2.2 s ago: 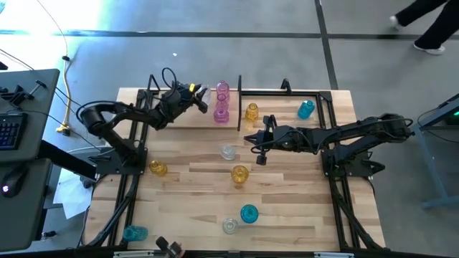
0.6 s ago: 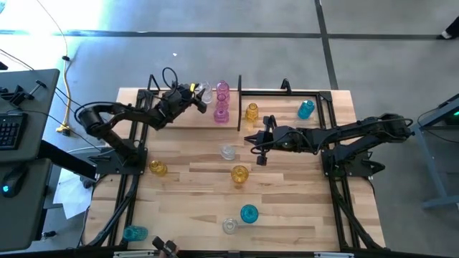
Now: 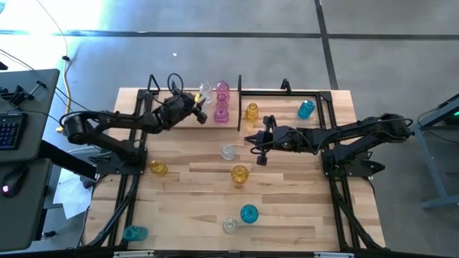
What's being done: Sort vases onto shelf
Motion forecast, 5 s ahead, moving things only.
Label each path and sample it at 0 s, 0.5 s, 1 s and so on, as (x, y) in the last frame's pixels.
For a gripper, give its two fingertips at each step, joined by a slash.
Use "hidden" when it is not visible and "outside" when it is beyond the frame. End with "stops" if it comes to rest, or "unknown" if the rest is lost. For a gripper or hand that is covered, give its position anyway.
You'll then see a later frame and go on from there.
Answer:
clear glass vase: (229, 226) (229, 226) (229, 226) (229, 226) (229, 226) (230, 225) (231, 224) (226, 210) (219, 179) (211, 139) (204, 100)
robot's left gripper: (202, 95)/(206, 99) (217, 137)/(218, 137) (213, 189)/(212, 193) (230, 213)/(226, 225) (231, 216)/(228, 229) (234, 221)/(230, 234) (234, 220)/(231, 231) (233, 212)/(232, 220) (212, 169)/(214, 176) (196, 112)/(201, 116) (200, 95)/(204, 99)
robot's right gripper: (245, 139)/(245, 139) (246, 142)/(246, 142) (246, 144)/(246, 144) (246, 145)/(246, 145) (246, 150)/(246, 150) (246, 150)/(246, 150) (246, 150)/(246, 150) (246, 150)/(246, 150) (246, 150)/(246, 150) (246, 138)/(246, 138) (247, 129)/(247, 129)

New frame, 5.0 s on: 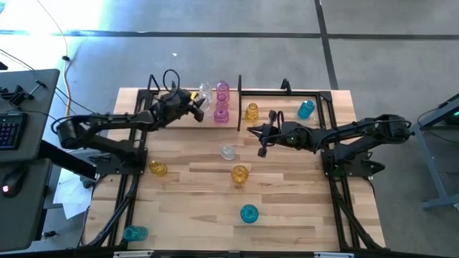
robot's left gripper: (200, 95)/(204, 99) (203, 95)/(207, 98) (204, 97)/(208, 100) (203, 97)/(208, 101) (203, 96)/(209, 100) (197, 91)/(202, 96) (203, 120)/(203, 120) (198, 122)/(198, 122) stops
robot's right gripper: (247, 129)/(247, 129) (247, 129)/(247, 129) (247, 129)/(247, 129) (247, 129)/(247, 129) (247, 129)/(247, 129) (247, 130)/(247, 130) (243, 138)/(243, 138) (230, 154)/(233, 145) (226, 154)/(229, 144) (226, 153)/(230, 144) (225, 150)/(227, 147)

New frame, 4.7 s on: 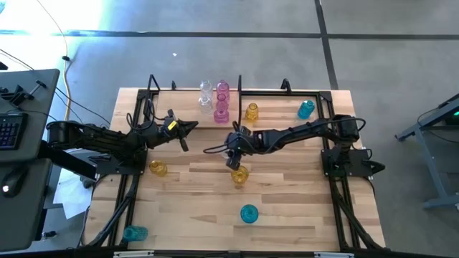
clear glass vase: (228, 152) (225, 152) (222, 152) (221, 152) (220, 153) (217, 149) (207, 133) (198, 122) (204, 113) stops
robot's left gripper: (198, 122)/(198, 123) (198, 122)/(198, 122) (198, 123)/(198, 123) (198, 123)/(198, 123) (198, 123)/(198, 123) (197, 121)/(197, 121) (191, 118)/(191, 118) stops
robot's right gripper: (226, 151)/(228, 146) (221, 149)/(222, 146) (217, 153)/(219, 144) (215, 155)/(218, 144) (214, 152)/(215, 146) (210, 149)/(211, 144) (204, 134)/(205, 129) (195, 124)/(197, 119) (198, 118)/(199, 113) (200, 117)/(202, 112) (201, 118)/(204, 111)

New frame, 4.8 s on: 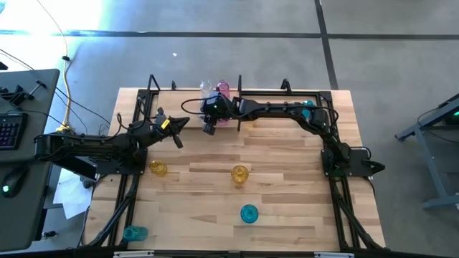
robot's left gripper: (190, 118)/(190, 118) (190, 118)/(190, 118) (190, 118)/(190, 118) (190, 118)/(190, 118) (190, 118)/(190, 118) (190, 118)/(190, 118) (190, 118)/(190, 118) (190, 118)/(190, 118) (194, 128)/(194, 128) (205, 144)/(205, 145) (209, 142)/(209, 143)
robot's right gripper: (201, 117)/(203, 112) (202, 116)/(205, 109) (201, 116)/(204, 107) (200, 115)/(204, 106) (208, 112)/(208, 111) (209, 117)/(209, 117) (209, 116)/(209, 115) (211, 124)/(211, 124) (223, 143)/(223, 143) (254, 132)/(254, 132) (259, 111)/(264, 106)

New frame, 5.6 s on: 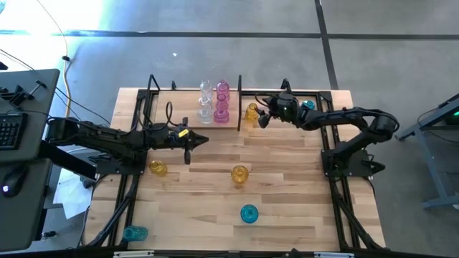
amber glass vase: (252, 113) (250, 113) (250, 112) (250, 112) (250, 112) (248, 115) (245, 125) (242, 135) (229, 140) (215, 143) (208, 145)
robot's left gripper: (209, 139)/(209, 140) (209, 138)/(209, 138) (208, 132)/(208, 133) (208, 132)/(208, 132) (207, 127)/(207, 127) (206, 125)/(206, 125) (207, 126)/(207, 126) (205, 122)/(205, 122) (196, 120)/(196, 120) stops
robot's right gripper: (254, 109)/(261, 101) (251, 108)/(257, 100) (249, 110)/(255, 101) (250, 109)/(255, 100) (245, 113)/(250, 104) (245, 109)/(248, 105) (251, 110)/(253, 106) (243, 132)/(245, 127) (208, 141)/(209, 136) (201, 145)/(202, 140) (203, 143)/(204, 138)

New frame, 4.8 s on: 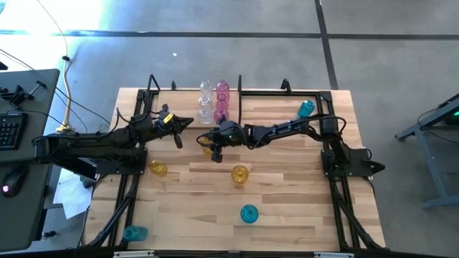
amber glass vase: (207, 145) (209, 145) (210, 145) (211, 145) (211, 145) (211, 145) (211, 145) (207, 138) (196, 122) (185, 106) (179, 96)
robot's left gripper: (194, 119)/(194, 119) (194, 119)/(194, 119) (195, 126)/(195, 126) (200, 138)/(200, 139) (204, 137)/(206, 145) (206, 135)/(208, 144) (210, 135)/(212, 145) (211, 136)/(213, 142) (204, 127)/(206, 132) (185, 98)/(189, 103) (180, 83)/(185, 87)
robot's right gripper: (202, 143)/(203, 138) (203, 144)/(205, 136) (202, 139)/(204, 129) (229, 127)/(229, 125) (241, 121)/(241, 121) stops

